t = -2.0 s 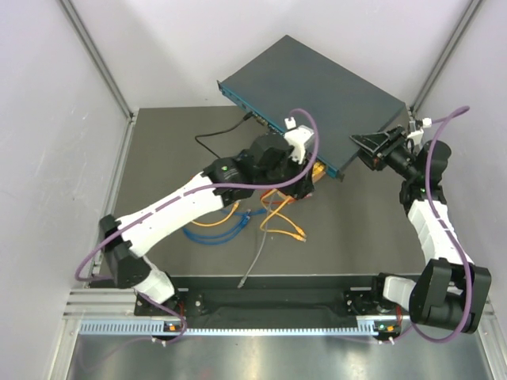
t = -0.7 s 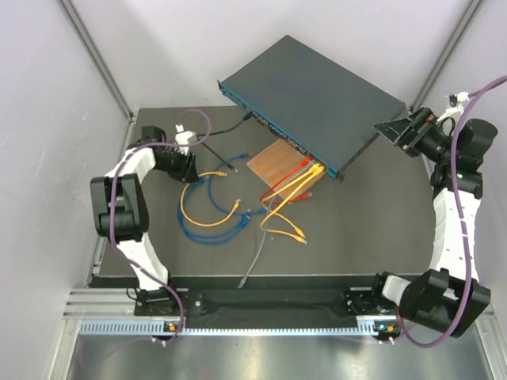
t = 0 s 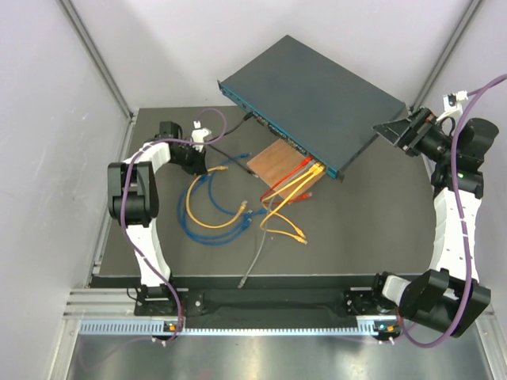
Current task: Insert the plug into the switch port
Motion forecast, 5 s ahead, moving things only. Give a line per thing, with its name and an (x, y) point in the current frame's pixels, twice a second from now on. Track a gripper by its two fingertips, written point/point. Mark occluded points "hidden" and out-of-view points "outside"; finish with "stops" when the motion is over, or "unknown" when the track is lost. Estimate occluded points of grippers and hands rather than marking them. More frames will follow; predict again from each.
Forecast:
yellow ethernet cable: (210, 200) (204, 202) (204, 219) (213, 212) (231, 258) (235, 257) (240, 255) (236, 251) (222, 242) (211, 236) (213, 238)
robot's left gripper: (207, 173)/(208, 174) (194, 173)/(194, 173) (193, 192)/(193, 192) (205, 174)/(205, 174) (241, 202)/(241, 202) (246, 204)/(246, 204) (250, 204)/(250, 204) (251, 200)/(250, 203) (217, 151)/(227, 161) (210, 154)/(221, 169) (231, 176)/(237, 195)
robot's right gripper: (376, 126)/(387, 133) (374, 128)/(386, 134) (373, 130)/(385, 132) (311, 157)/(322, 130) (265, 192)/(265, 164) (261, 195)/(260, 185) (261, 195)/(260, 188) (262, 190)/(262, 190) (253, 185)/(253, 185) (248, 186)/(248, 186) (246, 191)/(246, 191)

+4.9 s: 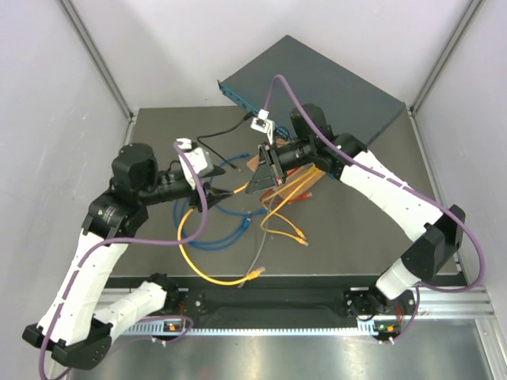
yellow ethernet cable: (213, 238) (212, 239) (207, 236) (218, 234) (239, 232) (250, 233) (251, 238) (250, 227) (256, 227) (272, 216) (277, 211)
robot's left gripper: (226, 172)/(233, 192) (235, 184)/(238, 195) (243, 189)/(244, 193) (249, 192)/(249, 192) (257, 195)/(260, 205) (265, 192)/(266, 200) (268, 195)/(268, 196) (264, 188)/(264, 188) (272, 200)/(272, 200) (281, 184)/(281, 184) (289, 172)/(289, 172)
robot's right gripper: (246, 191)/(246, 191) (245, 192)/(245, 192) (244, 194)/(244, 194) (251, 192)/(251, 192) (275, 177)/(275, 177) (271, 187)/(271, 187) (268, 188)/(268, 188) (275, 196)/(282, 164) (313, 170)/(330, 157) (359, 155)/(374, 165) (356, 153)/(364, 169)

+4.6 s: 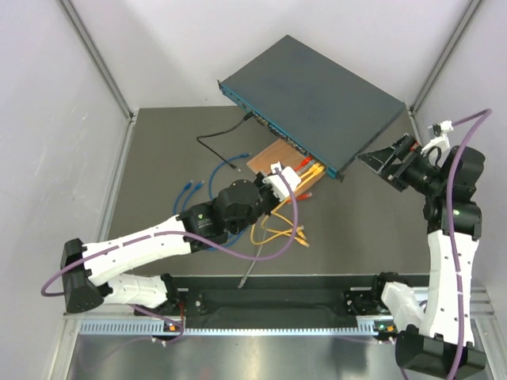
yellow ethernet cable: (274, 215) (278, 211) (282, 207) (285, 204) (287, 201) (287, 202) (288, 205) (290, 206) stops
robot's left gripper: (282, 182)/(282, 182) (290, 172)/(290, 172) (295, 168)/(295, 168) (294, 164)/(294, 164) (296, 161)/(296, 161) (297, 163)/(297, 163) (297, 167)/(297, 167) (299, 168)/(299, 168) (300, 167)/(300, 167) (258, 160)/(272, 170) (179, 176)/(195, 174)
robot's right gripper: (360, 155)/(374, 167) (357, 151)/(364, 167) (352, 151)/(358, 165) (345, 150)/(350, 163) (343, 150)/(348, 162) (343, 151)/(345, 158) (343, 150)/(344, 158) (343, 151)/(344, 158) (343, 151)/(344, 158) (341, 150)/(347, 161) (362, 148)/(375, 158)

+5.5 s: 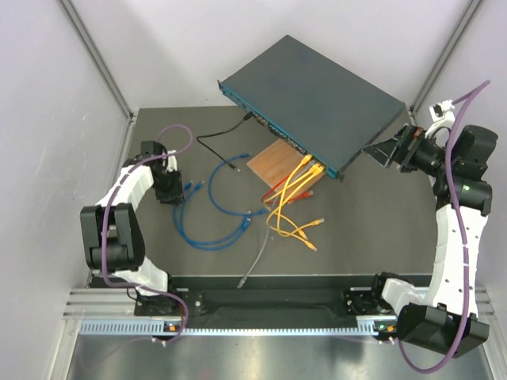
blue ethernet cable: (201, 221) (202, 220) (206, 213) (200, 184) (201, 187) (212, 183) (208, 182) (216, 188) (231, 197) (236, 204) (239, 209)
robot's left gripper: (179, 204)/(184, 203) (173, 202)/(181, 202) (177, 201)/(177, 201) (184, 155)/(184, 155) (193, 150)/(193, 150) (206, 153)/(206, 153) (209, 152)/(209, 152) (208, 143)/(224, 164) (245, 178)/(250, 193) (245, 172)/(251, 185) (252, 178)/(255, 191)
robot's right gripper: (366, 148)/(384, 150) (365, 148)/(382, 149) (364, 144)/(380, 144) (327, 147)/(338, 142) (291, 147)/(297, 142) (238, 152)/(244, 151) (233, 152)/(235, 151) (238, 154)/(238, 154) (260, 166)/(260, 166) (267, 178)/(267, 178) (269, 180)/(269, 180)

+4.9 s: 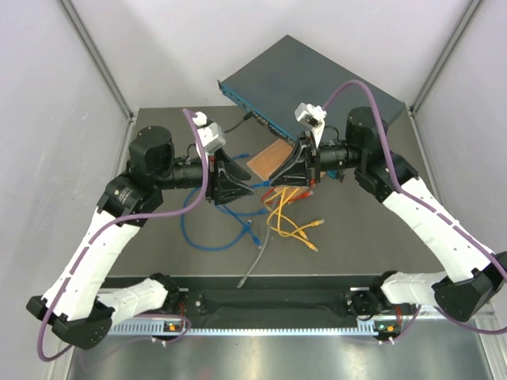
blue ethernet cable: (238, 209) (239, 211) (239, 212) (241, 207) (247, 202) (263, 203) (271, 202) (274, 200) stops
robot's left gripper: (251, 177)/(255, 190) (257, 182)/(259, 190) (260, 187)/(260, 187) (258, 180)/(258, 180) (273, 182)/(273, 182) (291, 179)/(291, 179) (297, 171)/(297, 171) (299, 171)/(299, 171) (302, 174)/(302, 174) (303, 171)/(303, 171) (301, 170)/(301, 170)
robot's right gripper: (269, 180)/(269, 180) (268, 181)/(268, 181) (269, 181)/(269, 181) (283, 167)/(289, 149) (340, 142)/(351, 143) (365, 149)/(375, 160) (354, 144)/(362, 154) (346, 145)/(351, 153) stops

